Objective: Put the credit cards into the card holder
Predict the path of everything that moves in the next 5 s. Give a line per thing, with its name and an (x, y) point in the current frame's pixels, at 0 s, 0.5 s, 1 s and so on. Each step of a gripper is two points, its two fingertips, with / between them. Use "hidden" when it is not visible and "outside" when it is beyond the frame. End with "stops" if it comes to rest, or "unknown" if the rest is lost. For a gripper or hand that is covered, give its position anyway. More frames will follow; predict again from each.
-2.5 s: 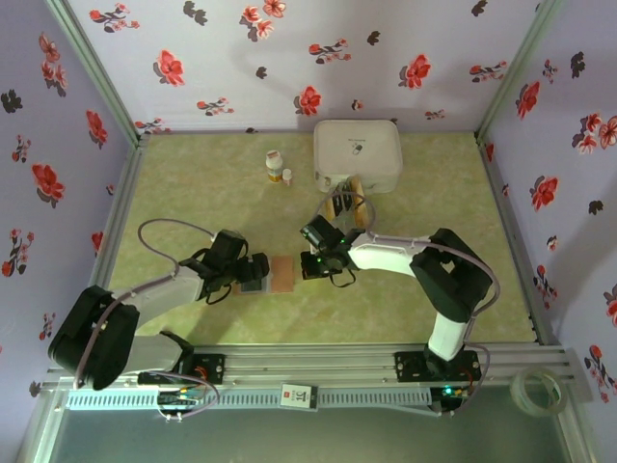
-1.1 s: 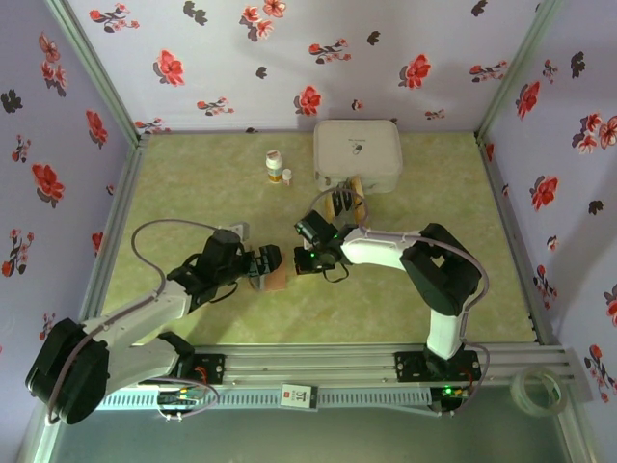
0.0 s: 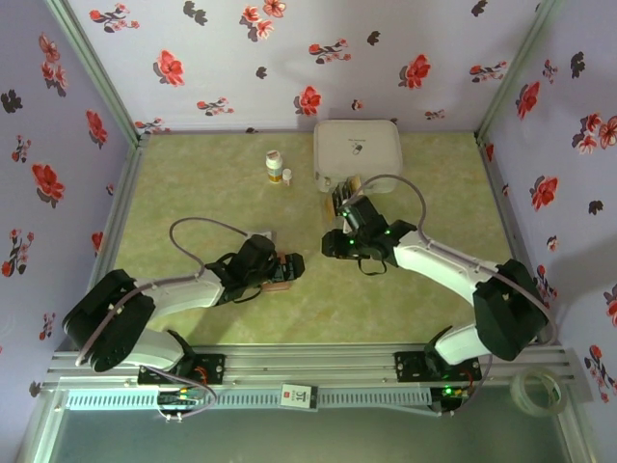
robot's left gripper: (272, 267)/(300, 262) (261, 245)/(291, 239) (217, 244)/(246, 229) (217, 250)/(246, 236) (224, 257)/(255, 246) (235, 262)/(266, 256) (233, 266)/(264, 260) stops
robot's right gripper: (326, 247)/(338, 248) (311, 258)/(319, 258) (262, 264)/(265, 263) (271, 275)/(271, 275) (279, 279)/(280, 279) (279, 279)/(279, 279) (285, 265)/(293, 263) (296, 272)/(304, 271) (294, 271)/(303, 270) (295, 270)/(297, 270) (305, 261)/(306, 261)

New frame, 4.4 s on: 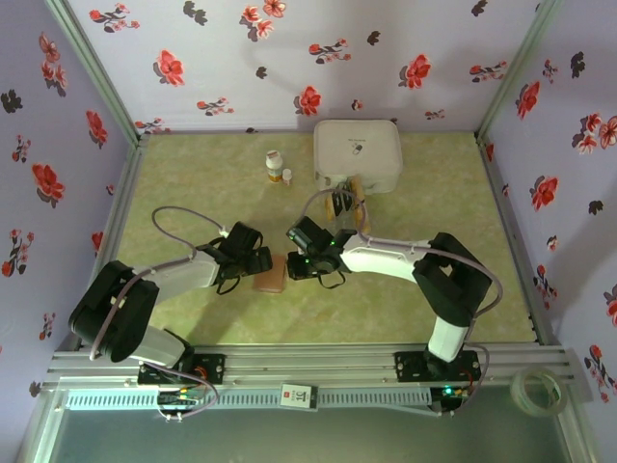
robot's right gripper: (293, 270)/(299, 270) (303, 262)/(303, 262) (304, 261)/(304, 261) (288, 262)/(288, 262) (282, 264)/(283, 264) stops

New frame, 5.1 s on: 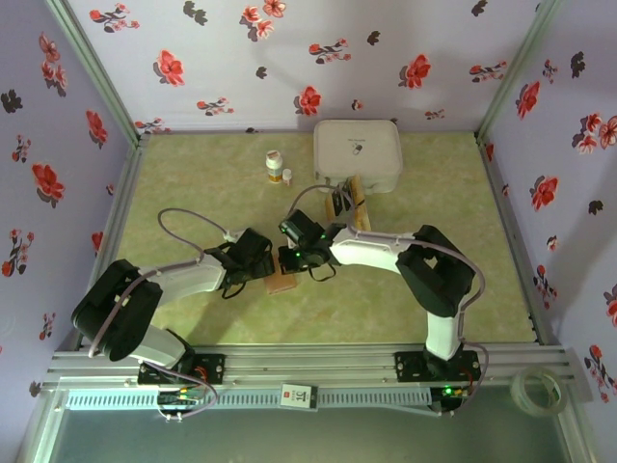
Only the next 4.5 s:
robot's left gripper: (237, 270)/(265, 263) (237, 270)/(265, 263) (237, 270)/(265, 263) (236, 270)/(265, 263) (236, 270)/(265, 263) (235, 269)/(264, 263) (234, 268)/(261, 258) (222, 240)/(252, 229) (208, 196)/(242, 187) (176, 200)/(214, 196)
robot's right gripper: (285, 266)/(285, 266) (282, 267)/(282, 266) (280, 268)/(280, 268) (279, 269)/(280, 269) (279, 270)/(280, 270) (280, 270)/(280, 270) (277, 271)/(277, 271) (262, 278)/(279, 272) (319, 203)/(355, 201) (439, 207)/(476, 222)

